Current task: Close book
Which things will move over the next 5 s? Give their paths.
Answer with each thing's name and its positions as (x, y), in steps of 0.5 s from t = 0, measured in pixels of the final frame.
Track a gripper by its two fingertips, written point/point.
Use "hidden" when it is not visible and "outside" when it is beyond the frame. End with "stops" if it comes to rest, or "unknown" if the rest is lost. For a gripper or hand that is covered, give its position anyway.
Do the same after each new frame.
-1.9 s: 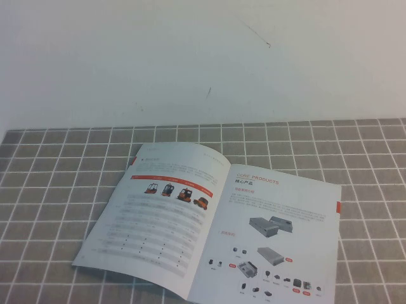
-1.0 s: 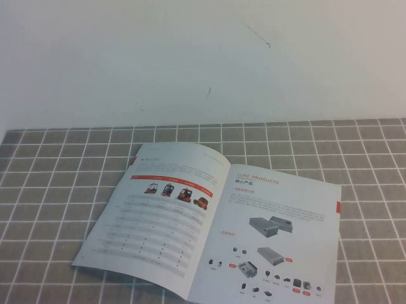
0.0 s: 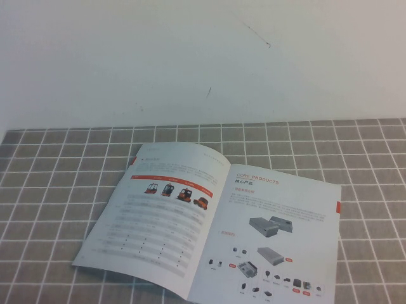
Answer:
white product brochure: (214, 228) (214, 228) (214, 228) (214, 228) (214, 228) (214, 228) (212, 227) (211, 227) (212, 226) (228, 223) (255, 227)
left gripper: outside outside outside outside (93, 222)/(89, 245) (106, 247)/(105, 261) (105, 238)/(105, 247) (106, 222)/(105, 230) (111, 217)/(112, 224) (146, 211)/(147, 219) (185, 193)/(185, 202)
right gripper: outside outside outside outside (360, 193)/(384, 205) (317, 237)/(328, 250) (299, 254)/(304, 269) (298, 255)/(304, 270) (298, 255)/(304, 270) (298, 255)/(304, 270) (302, 255)/(309, 273)

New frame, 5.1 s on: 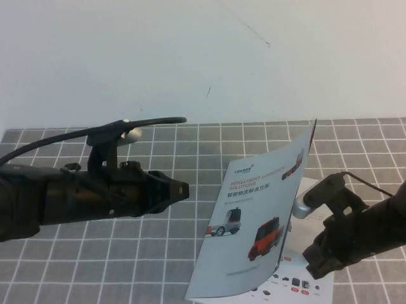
white product brochure: (261, 231) (268, 237) stops
left gripper: (188, 186)/(188, 195) (145, 141)/(143, 177) (49, 119)/(53, 215) outside outside outside outside outside outside outside outside
right gripper: (304, 255)/(311, 274) (370, 170)/(384, 209) outside outside outside outside outside outside outside outside outside

